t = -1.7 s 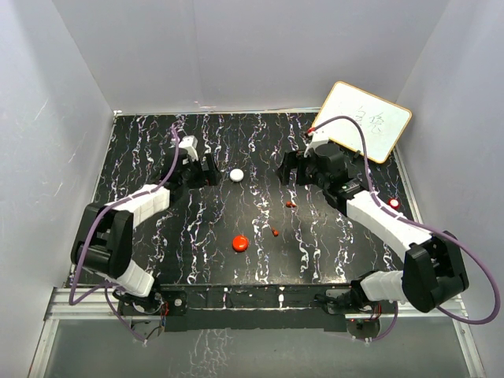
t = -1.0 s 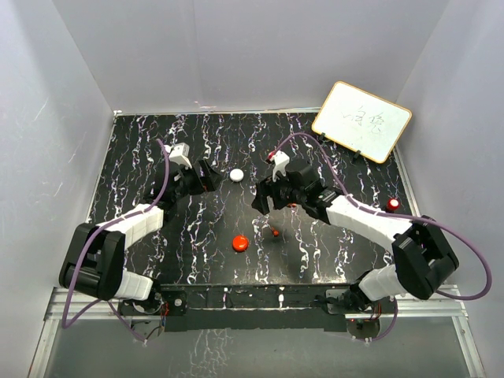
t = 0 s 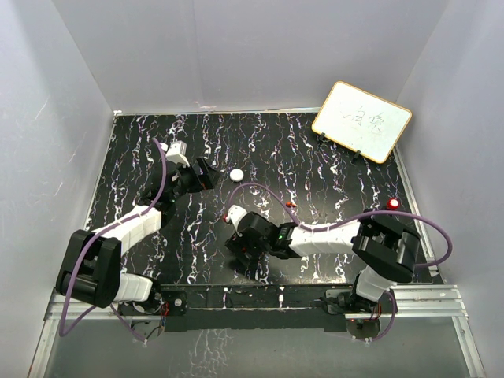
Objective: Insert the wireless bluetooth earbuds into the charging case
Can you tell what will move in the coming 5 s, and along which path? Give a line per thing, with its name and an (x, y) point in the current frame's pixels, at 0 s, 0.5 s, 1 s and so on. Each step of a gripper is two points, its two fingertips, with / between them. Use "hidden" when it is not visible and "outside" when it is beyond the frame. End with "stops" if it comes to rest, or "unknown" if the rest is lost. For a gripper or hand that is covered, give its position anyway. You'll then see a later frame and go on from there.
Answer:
red round charging case: hidden (245, 240) (247, 234) (251, 226) (254, 222) stops
robot's left gripper: (199, 176)/(220, 173) (199, 176)/(220, 173) (199, 177)/(220, 174) (199, 179)/(220, 176) (200, 180)/(220, 177) (201, 182)/(222, 179) (216, 197)/(237, 198) (230, 208)/(251, 211) (243, 212)/(263, 215) (250, 218)/(270, 222) (252, 225)/(273, 229)
robot's right gripper: (238, 255)/(253, 237) (238, 247)/(254, 230) (240, 234)/(257, 220) (244, 225)/(260, 213) (246, 223)/(263, 211) (249, 216)/(267, 205) (263, 199)/(285, 192) (278, 175)/(301, 173) (284, 178)/(307, 176) (286, 178)/(309, 176) (288, 180)/(310, 179)

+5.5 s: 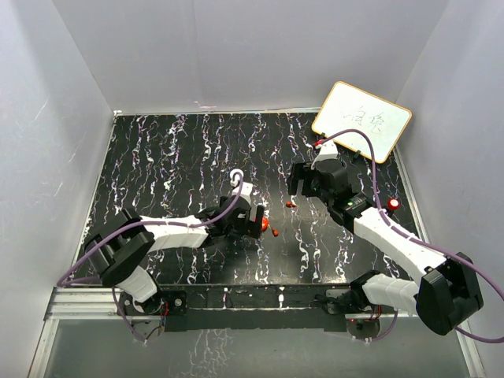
red round charging case: (261, 224) (259, 220) (258, 218) hidden (239, 217) (239, 217) (239, 217) (239, 217) (239, 216) (241, 208) (240, 200)
robot's left gripper: (236, 220)/(261, 226) (239, 217)/(263, 226) (240, 213)/(265, 221) (232, 209)/(256, 215) (219, 202)/(245, 206) (207, 185)/(233, 185) (207, 197)/(230, 195) (203, 202)/(224, 198) (203, 204)/(224, 200) (214, 202)/(230, 199) (215, 195)/(230, 191)
robot's right gripper: (288, 180)/(310, 178) (287, 180)/(310, 179) (287, 183)/(309, 181) (286, 184)/(308, 183) (277, 197)/(296, 194) (254, 226)/(269, 214) (239, 227)/(252, 212) (234, 225)/(244, 211) (236, 221)/(243, 212) (237, 211)/(244, 201) (236, 205)/(243, 194)

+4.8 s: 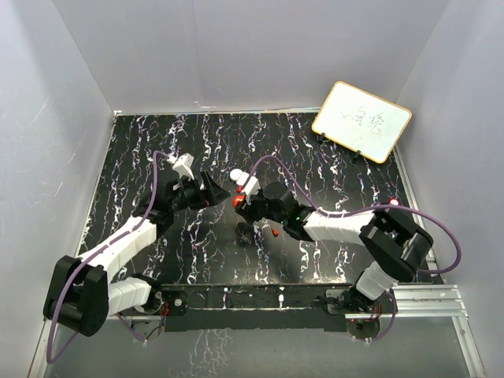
red round charging case: (239, 202) (240, 198) (239, 198) (239, 197) (240, 194) (240, 194) (240, 194) (239, 194) (239, 193) (239, 193) (241, 185)
robot's left gripper: (213, 197)/(229, 193) (215, 197)/(232, 192) (218, 192)/(234, 187) (222, 186)/(237, 183) (225, 189)/(238, 186) (230, 189)/(238, 187) (233, 192)/(238, 190) stops
robot's right gripper: (236, 209)/(243, 198) (236, 205)/(244, 194) (236, 204)/(243, 193) (236, 203)/(243, 191) (237, 200)/(244, 189) (237, 200)/(244, 188) (236, 201)/(243, 189) (235, 201)/(242, 190) (234, 200)/(241, 189) (232, 202)/(243, 185) (251, 178)/(266, 163)

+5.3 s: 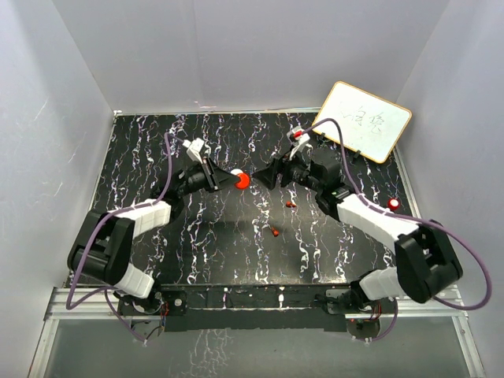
red round charging case: (242, 180) (245, 168) (246, 165) (246, 165) (246, 164) (246, 164) (248, 168) (248, 174) (242, 181) (240, 182) (238, 183)
robot's left gripper: (238, 178)/(240, 178) (241, 165)/(243, 165) (241, 162)/(243, 162) (242, 163)/(243, 162) (243, 162)/(244, 161) (244, 160)/(245, 159) (246, 162)/(247, 161) (246, 171)/(247, 170) (240, 177)/(241, 176) (239, 178)/(240, 176) (237, 183)/(238, 181)
robot's right gripper: (253, 174)/(265, 166) (253, 167)/(259, 166) (251, 167)/(253, 168) (250, 168)/(251, 168) (250, 166)/(250, 167) (249, 167)/(250, 169) (258, 162)/(265, 162) (268, 175)/(278, 173) (269, 179)/(279, 177) (269, 180)/(279, 177) (264, 173)/(281, 170)

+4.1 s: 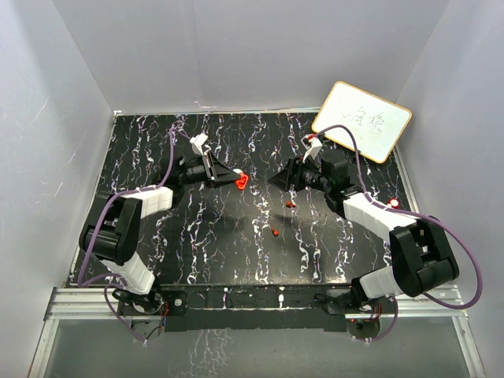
red round charging case: (242, 182) (240, 182) (238, 183) (236, 183) (234, 183) (231, 179) (231, 167) (235, 161) (234, 171) (233, 177) (233, 177)
robot's left gripper: (239, 178)/(241, 176) (239, 178)/(240, 176) (236, 182)/(237, 180) (234, 180)/(236, 179) (232, 180)/(234, 178) (228, 180)/(229, 179) (228, 163)/(230, 162) (233, 159)/(235, 157) (231, 169)/(233, 167) (230, 175)/(232, 174) (231, 179)/(233, 177)
robot's right gripper: (269, 179)/(279, 177) (269, 180)/(280, 177) (263, 172)/(279, 169) (274, 159)/(295, 155) (281, 156)/(305, 156) (270, 157)/(295, 155) (283, 160)/(311, 159) (276, 166)/(303, 163) (276, 173)/(304, 169) (281, 188)/(306, 183) (281, 195)/(303, 188)

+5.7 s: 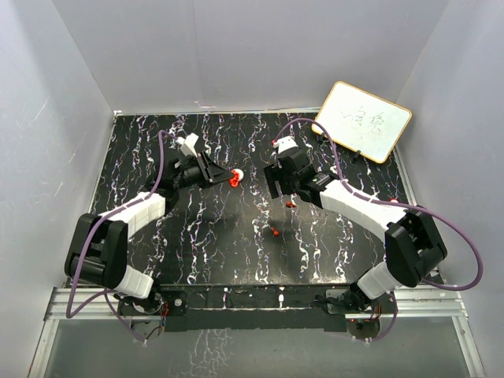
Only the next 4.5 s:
red round charging case: (234, 178) (234, 174) (235, 176) (237, 183) (238, 186) (240, 188) stops
robot's left gripper: (232, 176)/(234, 175) (230, 174)/(233, 172) (233, 173)/(236, 171) (236, 183)/(238, 182) (236, 184)/(238, 182) (240, 187)/(242, 186) stops
robot's right gripper: (273, 188)/(294, 180) (268, 174)/(294, 167) (268, 170)/(296, 165) (277, 177)/(303, 172) (283, 193)/(304, 183) (287, 204)/(298, 196) (289, 211)/(297, 204) (289, 209)/(296, 203) stops

